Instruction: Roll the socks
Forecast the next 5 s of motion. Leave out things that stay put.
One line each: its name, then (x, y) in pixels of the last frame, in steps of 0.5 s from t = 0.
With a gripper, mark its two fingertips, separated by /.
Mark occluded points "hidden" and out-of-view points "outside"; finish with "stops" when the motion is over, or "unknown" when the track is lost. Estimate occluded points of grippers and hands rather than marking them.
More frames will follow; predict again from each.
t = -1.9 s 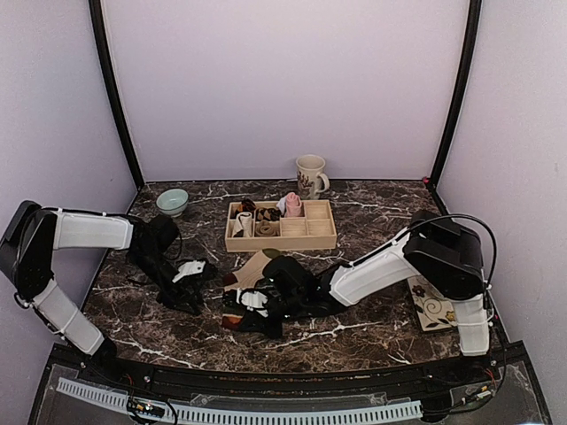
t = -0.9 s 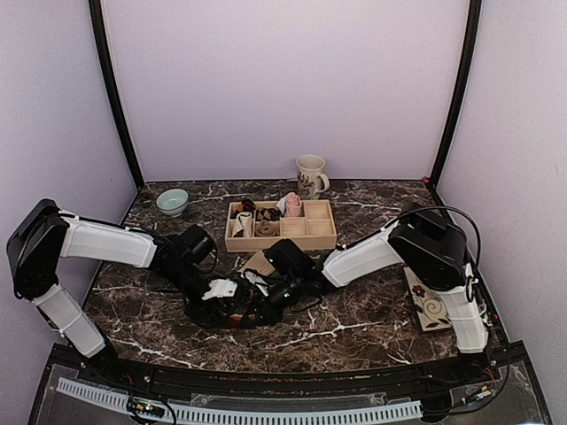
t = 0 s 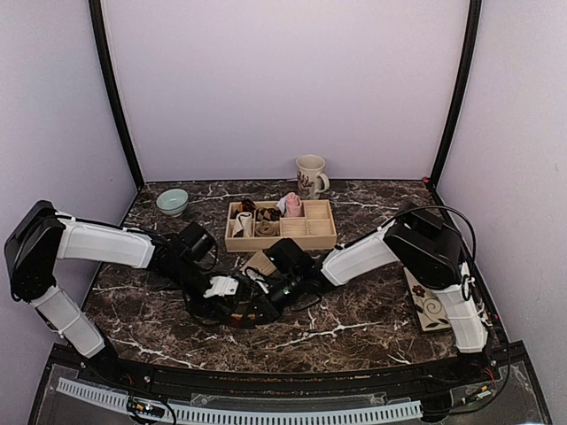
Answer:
beige striped sock: (250, 284) (251, 284) (251, 284) (254, 282) (255, 282) (253, 283) (247, 291) (245, 292) (245, 292) (245, 293) (240, 293)
robot's left gripper: (233, 307)/(229, 321) (231, 317)/(227, 328) (235, 315)/(232, 325) (239, 316)/(239, 318) (241, 316)/(240, 318) (235, 325)/(234, 326) (226, 334)/(226, 335) (227, 335)/(226, 336) (227, 336)/(226, 336) (225, 332)/(222, 336) (199, 290)/(197, 317)
robot's right gripper: (245, 325)/(245, 325) (245, 323)/(245, 323) (246, 321)/(246, 321) (249, 317)/(252, 314) (275, 312)/(291, 297) (318, 253)/(351, 242) (269, 322)/(279, 291) (240, 342)/(240, 321) (235, 346)/(234, 329) (231, 339)/(231, 338) (233, 335)/(233, 334)

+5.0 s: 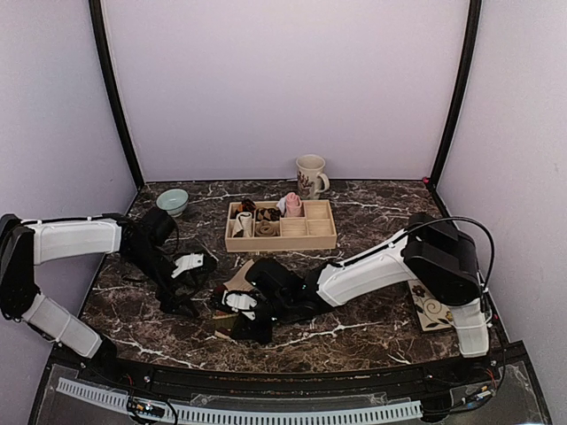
robot's left gripper: (199, 287)/(197, 315) (189, 292)/(186, 319) (198, 315)/(191, 336) (217, 323)/(209, 343) (222, 321)/(217, 332) (219, 327)/(219, 328) (217, 329)/(216, 330) (215, 327)/(215, 328) (214, 323)/(214, 324) (213, 328)/(212, 329) (213, 330)/(212, 331)
robot's right gripper: (233, 335)/(233, 334) (233, 333)/(234, 333) (231, 329)/(232, 328) (228, 328)/(229, 328) (228, 328)/(228, 328) (227, 326)/(229, 326) (228, 325)/(234, 323) (268, 317)/(282, 309) (316, 262)/(350, 254) (275, 272)/(307, 249) (269, 285)/(299, 254)

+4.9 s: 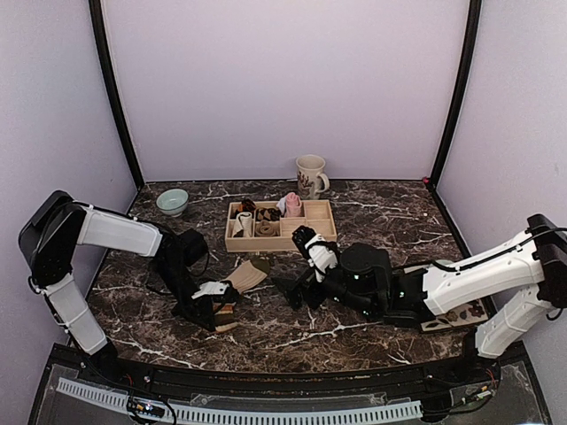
robot's left gripper: (213, 329)/(212, 330) (214, 331)/(214, 332) (215, 332)/(215, 333) (215, 333)/(214, 334) (213, 335)/(212, 336) (212, 332)/(210, 335) (187, 308)/(187, 323) (182, 296)/(180, 314) (198, 306)/(193, 324) (209, 314)/(202, 331) (210, 316)/(205, 331)
robot's right gripper: (272, 278)/(303, 250) (255, 318)/(270, 279) (245, 353)/(240, 321) (224, 348)/(218, 324) (225, 341)/(222, 326) (225, 333)/(225, 332) (225, 334)/(225, 332) (228, 330)/(229, 329) stops

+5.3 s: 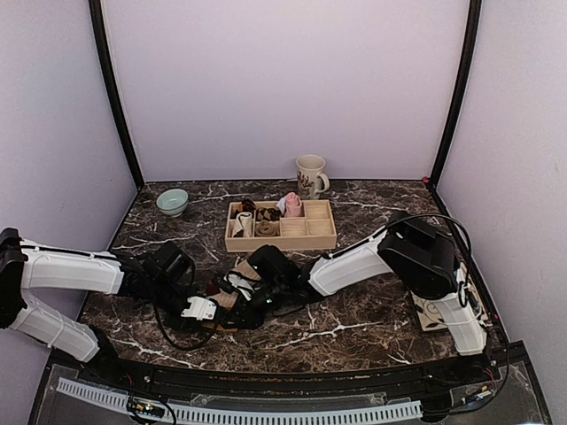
robot's left gripper: (210, 316)/(205, 330) (213, 320)/(209, 333) (214, 320)/(212, 327) (218, 322)/(217, 324) (219, 320)/(219, 322) (218, 323)/(218, 325) (212, 336)/(211, 337) (211, 336)/(210, 338) (211, 336)/(210, 338) (211, 336)/(209, 338) (196, 312)/(191, 334)
robot's right gripper: (227, 326)/(227, 325) (227, 326)/(228, 325) (227, 325)/(228, 325) (230, 319)/(245, 302) (283, 287)/(314, 269) (280, 294)/(313, 270) (246, 335)/(257, 303) (229, 351)/(230, 327) (216, 348)/(216, 327) (220, 335)/(220, 331) (226, 338)/(226, 336)

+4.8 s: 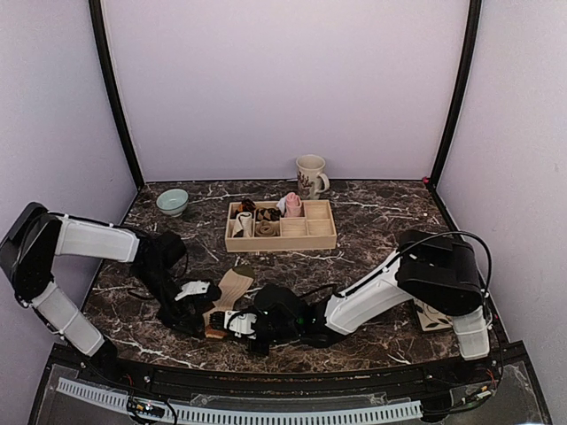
robot's left gripper: (202, 322)/(198, 335) (186, 302)/(184, 330) (190, 310)/(185, 330) (198, 318)/(191, 340) (203, 322)/(197, 338) (202, 327)/(201, 328) stops
robot's right gripper: (226, 337)/(226, 336) (228, 333)/(228, 332) (221, 331)/(221, 330) (213, 331)/(214, 330) (212, 330)/(212, 330) (209, 332)/(214, 327) (230, 306)/(248, 294) (233, 286)/(236, 284) (241, 274)/(269, 269) (278, 282)/(303, 290) (240, 258)/(242, 258)

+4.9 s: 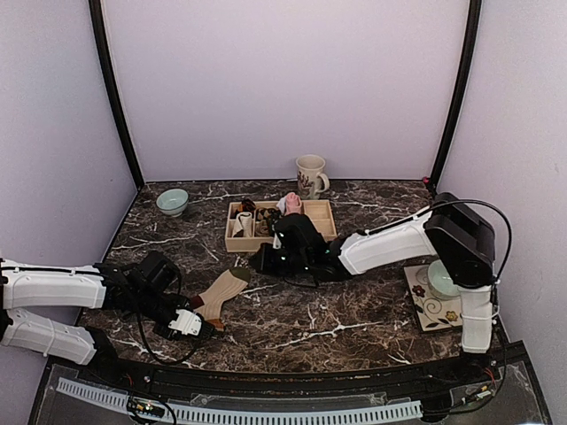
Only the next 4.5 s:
beige striped sock: (218, 297) (218, 297) (248, 286) (250, 289) (250, 291) (249, 295) (248, 296) (246, 297) (240, 297) (230, 301)
robot's left gripper: (200, 330)/(200, 332) (202, 331)/(201, 333) (224, 323)/(223, 325) (229, 326)/(228, 327) (232, 330)/(231, 331) (228, 334)/(227, 336) (228, 334)/(227, 336) (227, 322)/(218, 340) (196, 303)/(191, 327) (190, 312)/(180, 339)
robot's right gripper: (251, 262)/(253, 262) (229, 280)/(229, 280) (263, 265)/(263, 265) (284, 262)/(300, 256) (263, 334)/(270, 309) (248, 353)/(248, 328) (241, 340)/(241, 325) (237, 334)/(237, 331) (236, 337)/(236, 335) (225, 329)/(226, 327)

